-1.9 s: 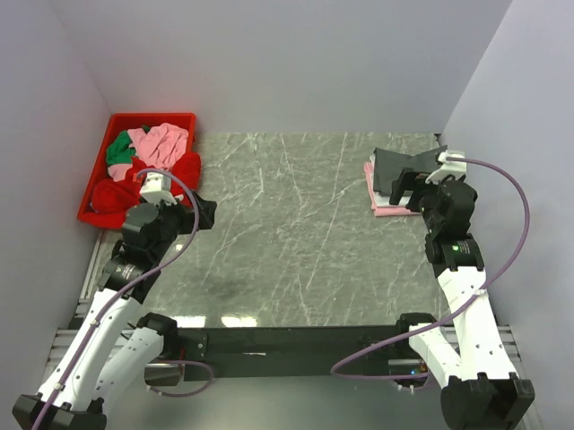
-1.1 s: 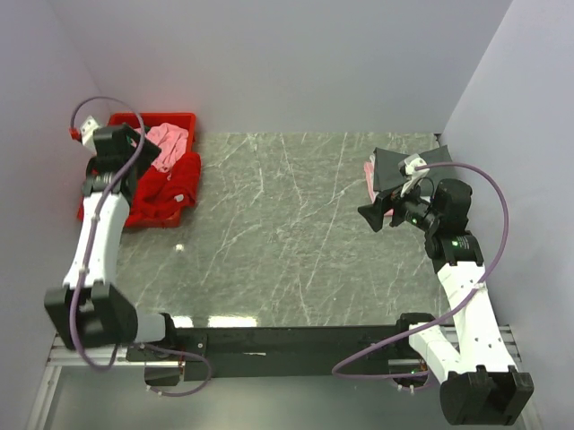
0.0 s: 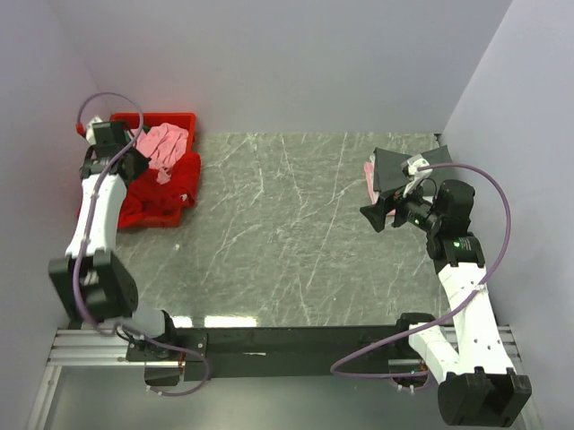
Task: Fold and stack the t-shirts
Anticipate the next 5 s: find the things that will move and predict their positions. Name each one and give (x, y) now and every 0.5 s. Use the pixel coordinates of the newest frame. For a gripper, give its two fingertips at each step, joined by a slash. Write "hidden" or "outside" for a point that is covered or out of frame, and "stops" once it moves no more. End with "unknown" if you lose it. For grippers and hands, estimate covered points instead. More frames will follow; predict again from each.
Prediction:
red t-shirt: (150, 192) (157, 169) (248, 196) (310, 200) (307, 221) (279, 252) (271, 260) stops
robot's left gripper: (144, 166)/(144, 166) (173, 98)/(173, 98) (264, 115)/(264, 115) (325, 122)/(325, 122) (311, 136)/(311, 136) (211, 216)/(232, 210) (213, 219)/(236, 214) (212, 240)/(234, 234) (211, 236)/(234, 230) (229, 235)/(241, 233) (232, 221)/(232, 221)
robot's right gripper: (362, 207)/(385, 193) (364, 206)/(388, 193) (369, 205)/(393, 192) (373, 204)/(398, 192) (374, 204)/(400, 192) (372, 205)/(396, 193) (340, 235)/(353, 213) (309, 244)/(311, 221) (300, 244)/(299, 227) (295, 251)/(294, 237) (293, 236)/(293, 236)

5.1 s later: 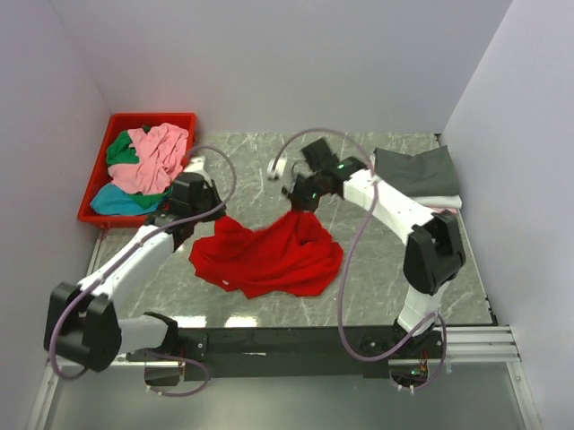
red t-shirt: (269, 256) (286, 231) (286, 233) (283, 202) (281, 154) (322, 172) (290, 229) stops
robot's left gripper: (225, 206)/(225, 206) (215, 200)/(231, 197) (218, 240)/(233, 234) (228, 221)/(228, 221) (193, 127)/(193, 127) (184, 139)/(184, 139) (222, 166)/(222, 166) (206, 163)/(230, 154) (221, 268)/(238, 255) (210, 275)/(226, 261) (219, 266)/(220, 265)
robot's right gripper: (294, 210)/(294, 210) (306, 151)/(306, 151) (315, 160)/(315, 160) (322, 158)/(322, 158) (360, 94)/(360, 94) (427, 54)/(427, 54) (335, 112)/(335, 112) (340, 177)/(351, 159) (374, 265)/(374, 246) (375, 254)/(377, 237) (380, 269)/(380, 255)

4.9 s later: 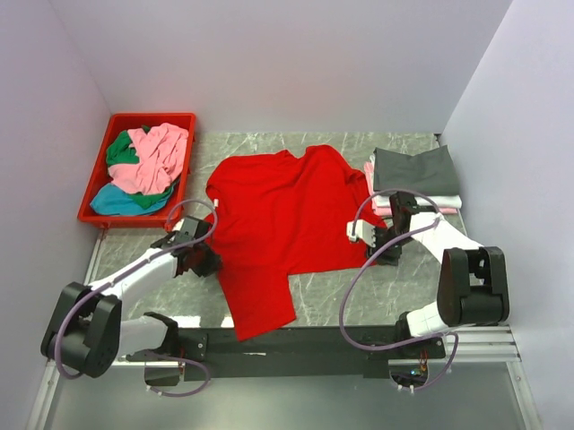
red t-shirt: (290, 225) (288, 221) (280, 190) (276, 136) (266, 204) (282, 251) (285, 261) (291, 272) stops
robot's left gripper: (218, 268)/(221, 265) (221, 258)/(221, 258) (210, 189)/(210, 189) (199, 47)/(199, 47) (208, 190)/(208, 190) (230, 289)/(230, 289) (226, 314)/(227, 313) (210, 295)/(222, 291) (208, 226)/(223, 222) stops
robot's right gripper: (379, 264)/(379, 249) (380, 261)/(380, 261) (369, 179)/(369, 179) (393, 65)/(393, 65) (391, 170)/(391, 170) (390, 276)/(390, 276) (398, 276)/(398, 276) (397, 261)/(401, 245) (333, 195)/(340, 188) (322, 178)/(332, 174) (314, 178)/(324, 176)

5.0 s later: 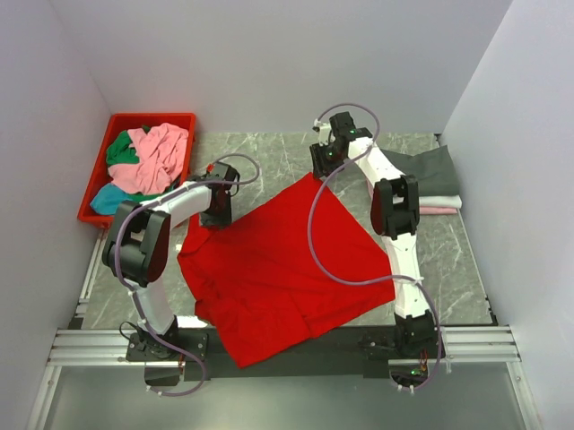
red t-shirt: (291, 272) (291, 272) (291, 271) (299, 264) stops
robot's left gripper: (210, 227)/(223, 227) (206, 230)/(219, 230) (204, 226)/(217, 226) (211, 208)/(225, 209) (232, 205)/(241, 209) (236, 204)/(245, 209) (234, 204)/(237, 205) (237, 195)/(238, 195) (221, 190)/(221, 190) stops
robot's right gripper: (314, 179)/(324, 176) (317, 186)/(320, 185) (324, 185)/(324, 185) (343, 181)/(343, 181) (344, 181)/(344, 181) (343, 181)/(343, 181) (343, 181)/(343, 181) (343, 180)/(343, 180) (340, 181)/(344, 180) (338, 169)/(349, 165) (335, 172)/(345, 167)

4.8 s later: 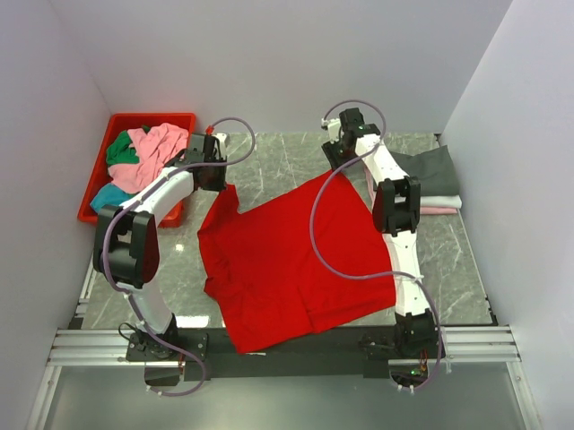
red t-shirt: (299, 262) (299, 262) (299, 262) (299, 262) (300, 259) (289, 202) (282, 160) (299, 218) (295, 235) (291, 253) (289, 245)
robot's left gripper: (224, 187)/(224, 187) (224, 187)/(224, 187) (224, 187)/(224, 187) (224, 187)/(224, 187) (215, 169)/(215, 169) (186, 122)/(186, 122) (63, 96)/(63, 96) (47, 105)/(47, 105) (209, 135)/(209, 135) (218, 135)/(218, 135) (215, 130)/(215, 130)
robot's right gripper: (334, 173)/(345, 167) (336, 172)/(341, 169) (335, 172)/(340, 169) (337, 172)/(337, 172) (334, 162)/(334, 162) (356, 92)/(356, 92) (488, 64)/(488, 64) (544, 78)/(544, 78) (382, 139)/(382, 139) (353, 157)/(353, 157) (352, 142)/(352, 142)

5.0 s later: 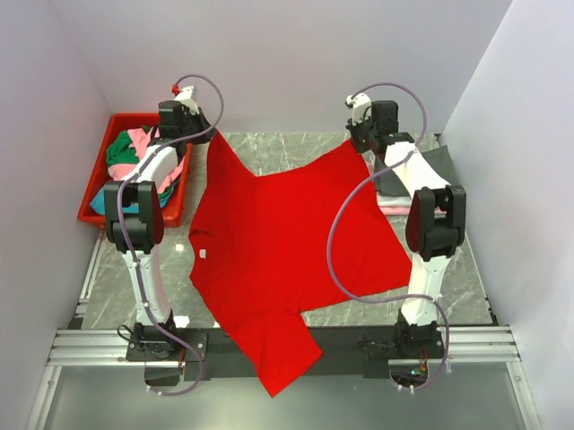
robot's left gripper: (216, 131)/(216, 131) (218, 134)/(218, 134) (215, 142)/(215, 142) (211, 150)/(211, 150) (208, 153)/(208, 153) (208, 155)/(208, 155) (208, 162)/(208, 162) (207, 170)/(208, 170) (208, 178)/(208, 178) (211, 190)/(211, 190) (214, 198)/(214, 198)
robot's right gripper: (352, 143)/(352, 143) (352, 147)/(352, 147) (359, 150)/(359, 150) (364, 152)/(364, 152) (369, 151)/(369, 151) (368, 143)/(368, 143) (368, 143)/(368, 143) (366, 150)/(366, 150) (365, 154)/(365, 154) stops

